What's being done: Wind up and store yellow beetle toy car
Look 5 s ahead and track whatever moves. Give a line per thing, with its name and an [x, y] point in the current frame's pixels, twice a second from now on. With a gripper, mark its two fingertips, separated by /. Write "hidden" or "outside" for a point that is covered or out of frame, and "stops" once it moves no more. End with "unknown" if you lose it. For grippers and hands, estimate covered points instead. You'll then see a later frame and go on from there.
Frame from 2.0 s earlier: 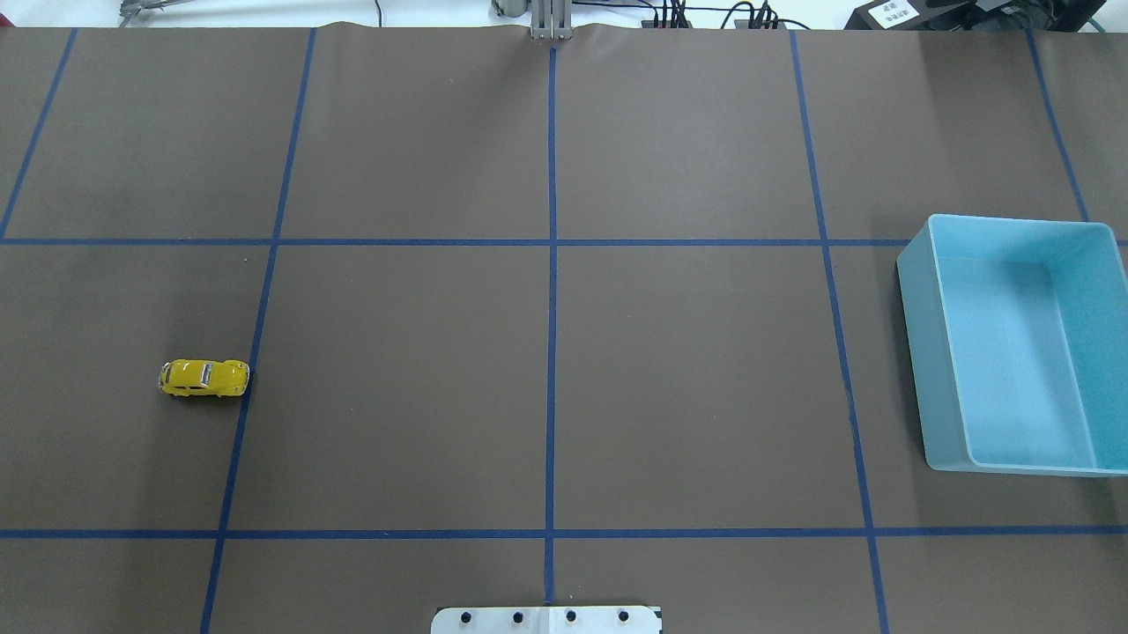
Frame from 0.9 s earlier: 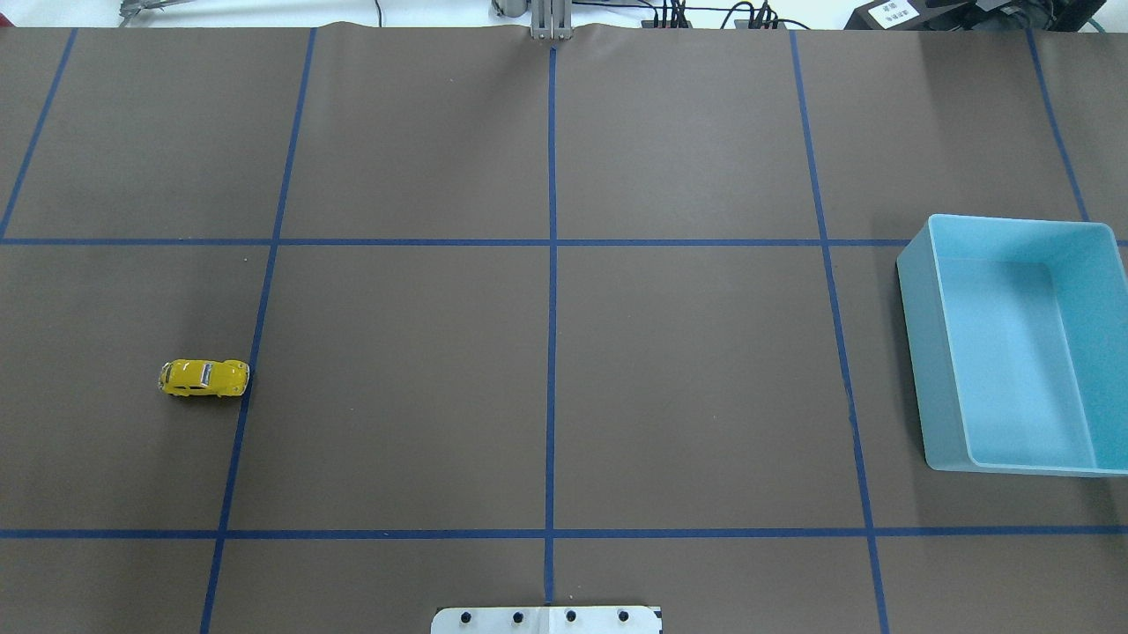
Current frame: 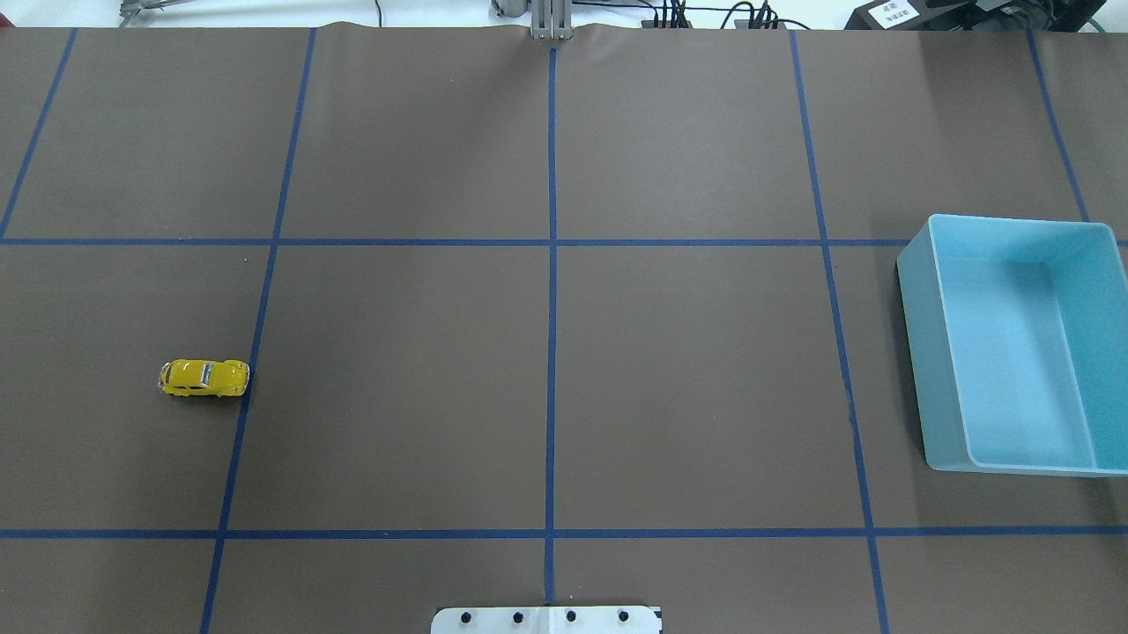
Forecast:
robot's left gripper: outside outside/[3, 366] [71, 352]/[77, 425] [111, 323]/[100, 400] [133, 298]/[118, 372] [140, 300]/[125, 369] [157, 294]/[145, 360] [170, 318]/[156, 383] [172, 346]/[155, 412] [181, 354]/[165, 419] [188, 354]/[173, 416]

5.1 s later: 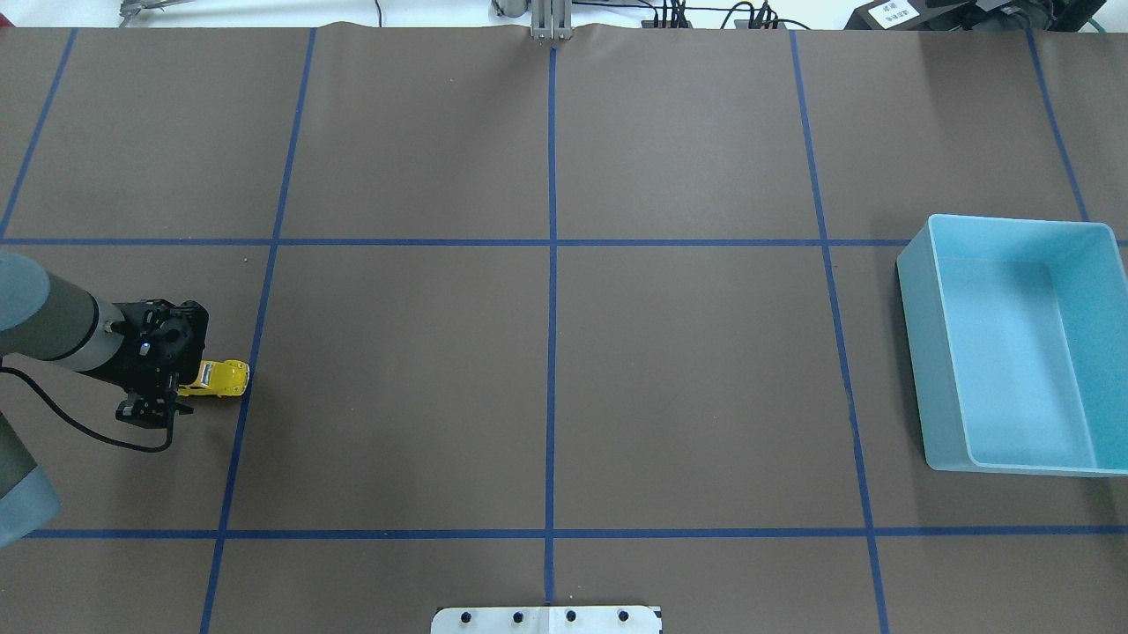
yellow beetle toy car: [204, 379] [204, 379] [204, 379] [208, 377] [228, 378] [277, 405] [295, 416] [286, 411] [276, 397] [271, 390] [268, 389]
robot's left gripper: [189, 354]/[175, 414] [193, 356]/[181, 414] [194, 360]/[184, 411] [196, 366]/[190, 399] [213, 361]/[206, 393] [275, 395]/[270, 429] [290, 404]/[284, 439] [279, 398]/[272, 432] [268, 383]/[260, 415] stops

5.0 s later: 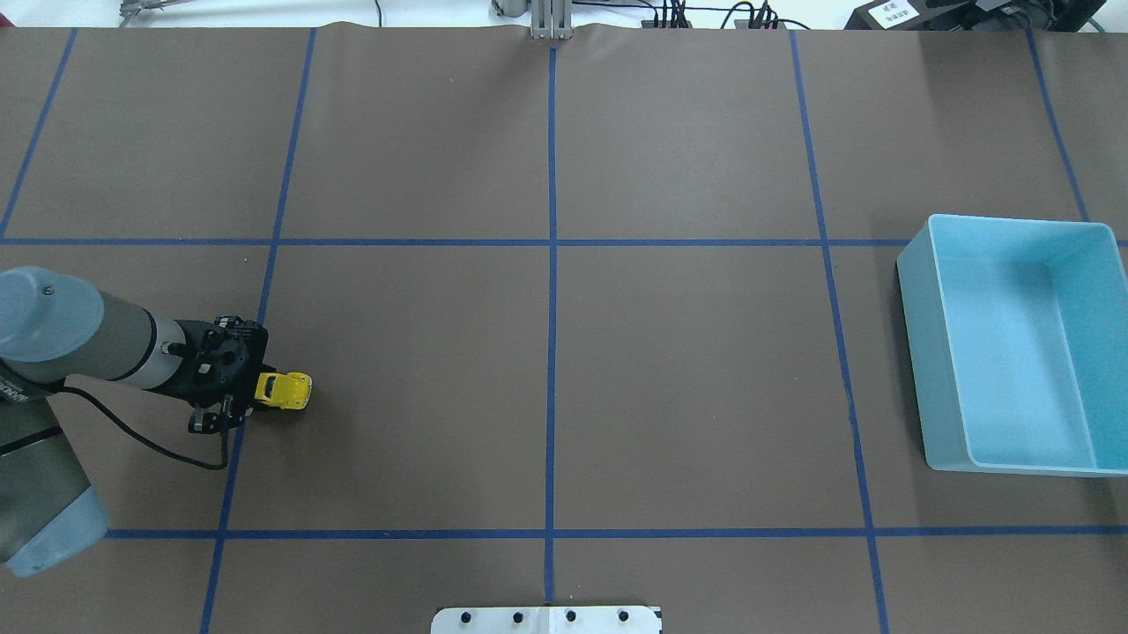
yellow beetle toy car: [268, 389] [261, 389] [253, 388] [245, 389] [232, 390] [225, 388] [218, 389] [210, 389] [205, 390] [201, 391] [196, 392]
robot's left gripper: [262, 377]/[254, 409] [255, 378]/[248, 409] [247, 376]/[239, 407] [236, 379]/[228, 411] [224, 378]/[216, 410] [215, 377]/[207, 408] [206, 378]/[198, 410] [200, 378]/[192, 410] [195, 379]/[187, 410] [192, 380]/[184, 411] [184, 383]/[176, 415]

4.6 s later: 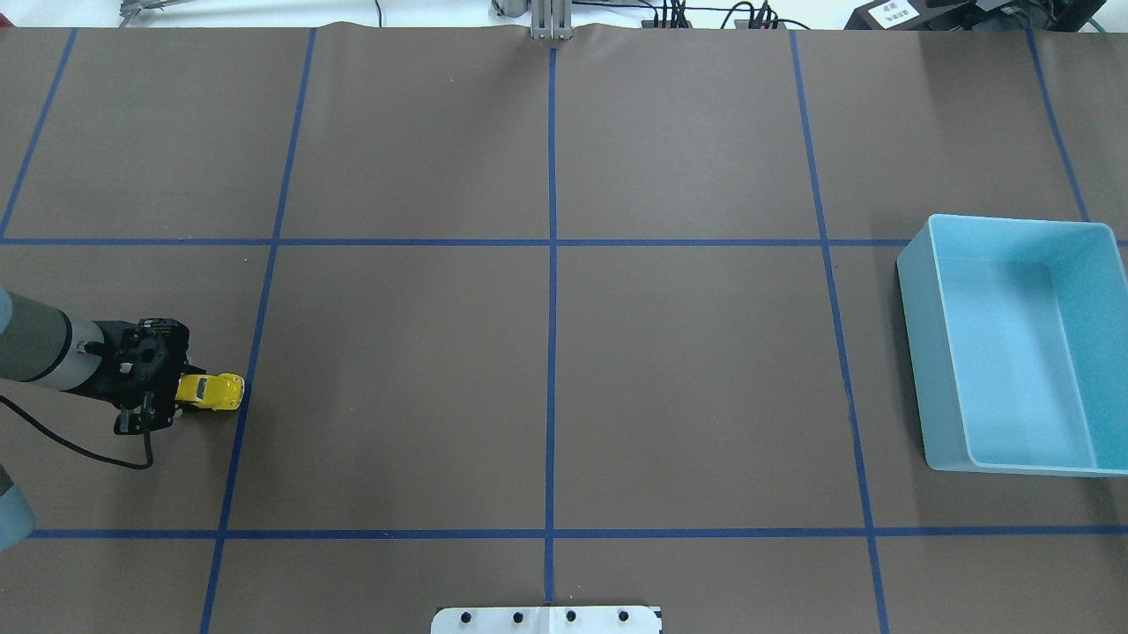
yellow beetle toy car: [201, 391] [196, 392] [190, 393] [185, 394] [185, 394] [313, 396] [446, 398] [565, 400] [601, 402] stops
robot's left gripper: [191, 380]/[183, 412] [183, 383]/[176, 415] [177, 384]/[169, 416] [174, 385]/[167, 416] [173, 384]/[164, 417] [164, 358]/[147, 423] [152, 341]/[137, 407] [97, 309]/[90, 378] [30, 281]/[38, 352] outside outside

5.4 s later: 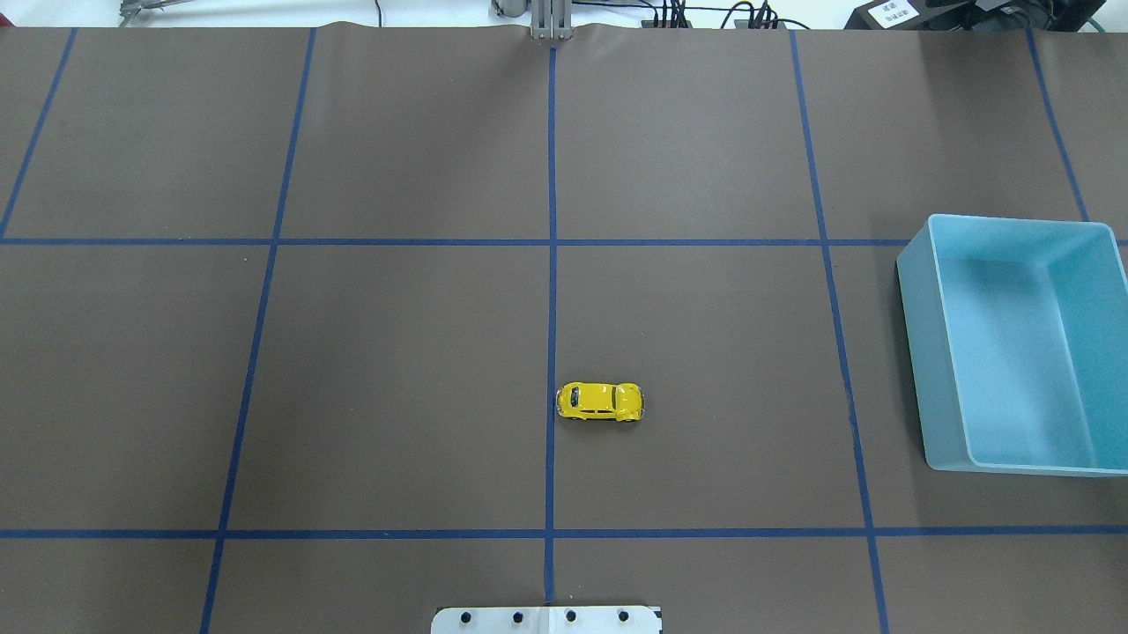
robot's right gripper: outside [1054, 179]/[1121, 149] [936, 171]/[993, 129] [870, 192]/[921, 145] [783, 206]/[827, 156] [734, 240]/[748, 176] [678, 283]/[680, 218] [650, 357]/[646, 295] [642, 398]/[639, 334] [624, 431]/[624, 366] [625, 451]/[624, 386]

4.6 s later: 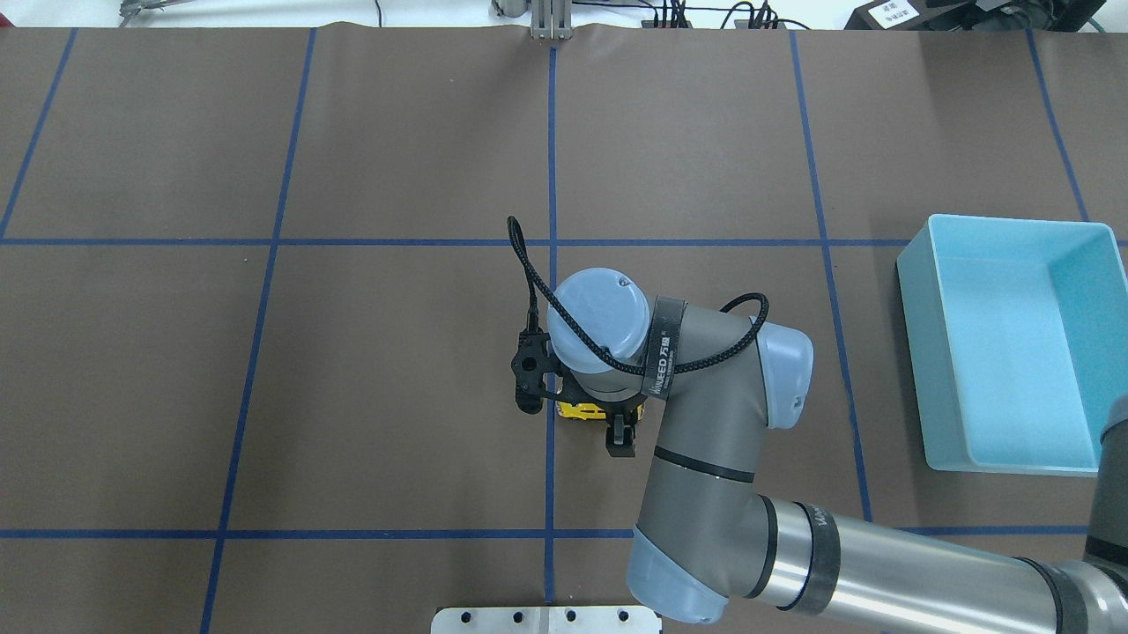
yellow beetle toy car: [599, 402] [599, 402] [599, 402] [599, 402] hidden hidden [751, 281] [934, 233] [1049, 271] [1064, 299] [1031, 288]
robot's right gripper: [624, 437]/[624, 372] [625, 450]/[623, 386] [624, 444]/[622, 381] [618, 439]/[616, 379] [615, 426]/[614, 387] [637, 373]/[638, 337] [768, 310]/[773, 274] [958, 255]/[965, 220] [1069, 322]/[1081, 290] [1067, 336]/[1081, 308] [1040, 316]/[1054, 290]

